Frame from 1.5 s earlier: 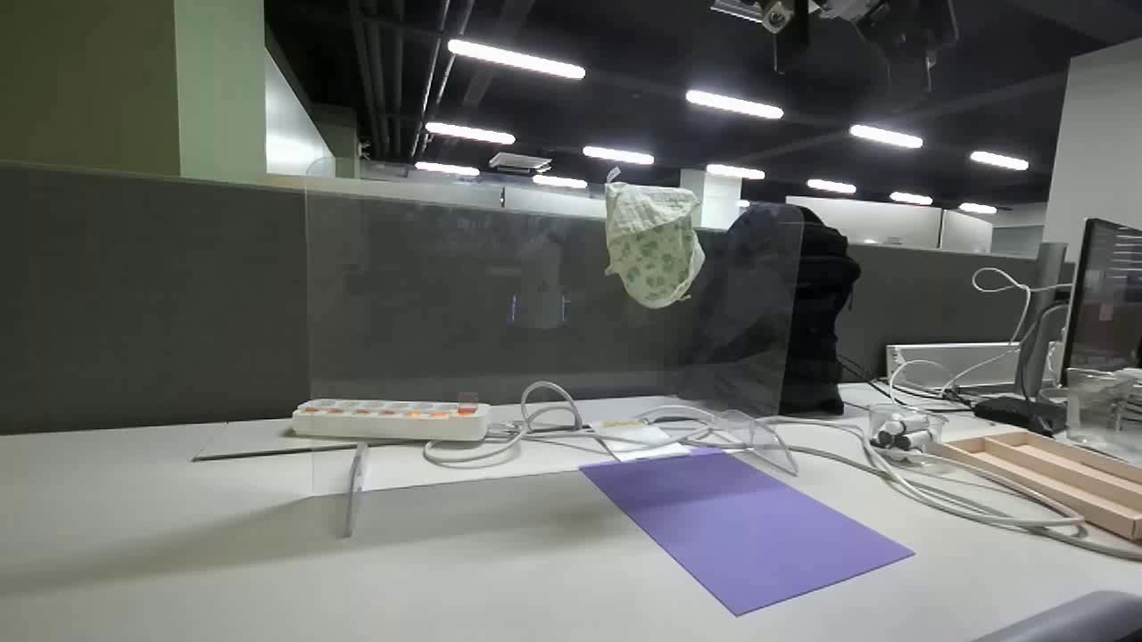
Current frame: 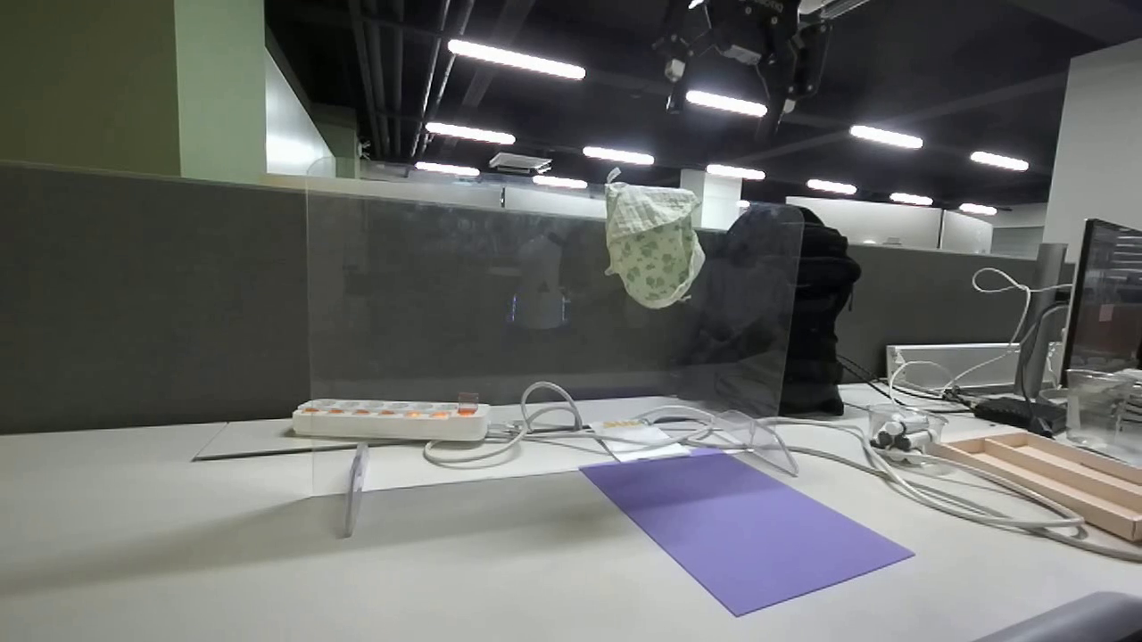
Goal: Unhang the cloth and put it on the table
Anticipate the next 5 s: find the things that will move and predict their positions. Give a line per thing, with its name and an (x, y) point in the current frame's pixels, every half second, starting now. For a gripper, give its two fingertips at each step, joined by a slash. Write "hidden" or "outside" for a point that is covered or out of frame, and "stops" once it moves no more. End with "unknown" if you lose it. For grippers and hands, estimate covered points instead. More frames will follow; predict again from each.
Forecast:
white cloth with green pattern: (653, 241) (653, 241) (653, 241) (646, 242) (633, 244) (633, 246) (631, 246) (620, 247) (630, 373) (646, 506) (644, 525)
black robot gripper: (671, 112)/(773, 132) (682, 157)/(769, 174) (693, 202)/(765, 217) (689, 227)/(754, 240) (674, 241)/(737, 251) (665, 249)/(718, 258) (663, 257)/(691, 263) (656, 274)/(667, 275) (661, 333)/(670, 334) (671, 374)/(691, 377) (666, 363)/(710, 364)

